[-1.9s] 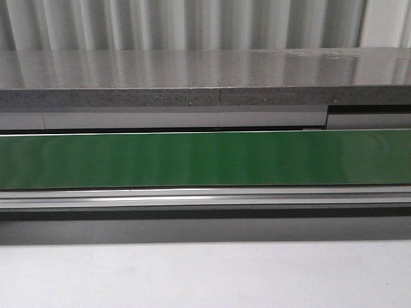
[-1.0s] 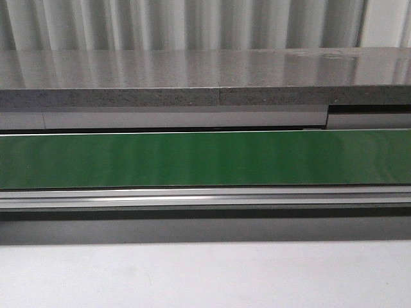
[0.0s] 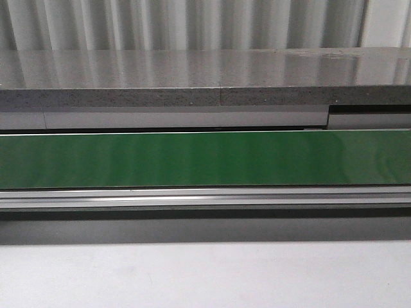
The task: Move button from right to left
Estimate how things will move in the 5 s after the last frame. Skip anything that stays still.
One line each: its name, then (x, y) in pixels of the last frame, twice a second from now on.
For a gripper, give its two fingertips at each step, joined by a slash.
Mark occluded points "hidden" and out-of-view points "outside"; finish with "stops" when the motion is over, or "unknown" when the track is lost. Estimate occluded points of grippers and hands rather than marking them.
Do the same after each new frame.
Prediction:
yellow push button: hidden hidden hidden hidden hidden hidden hidden hidden (403, 132) (393, 135) (383, 141)

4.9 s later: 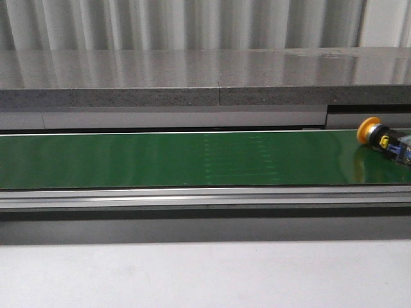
yellow push button: (387, 141) (368, 142) (348, 143) (324, 144) (300, 145) (277, 145) (254, 145) (231, 145) (208, 146) (191, 143) (175, 139)
robot's left gripper: outside outside outside outside outside outside outside (65, 90)/(117, 83) (166, 136)/(217, 123) (182, 160)/(231, 146) (170, 171)/(202, 161)

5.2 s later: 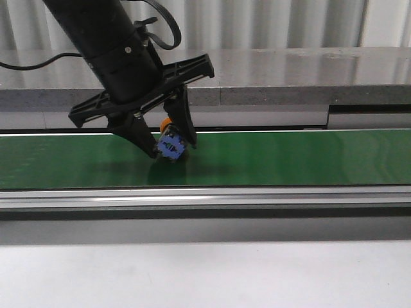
yellow push button: (173, 139) (116, 97) hidden hidden hidden hidden hidden hidden hidden hidden hidden
robot's left gripper: (170, 169)/(197, 160) (99, 116)/(128, 115) outside outside outside outside outside outside outside outside outside

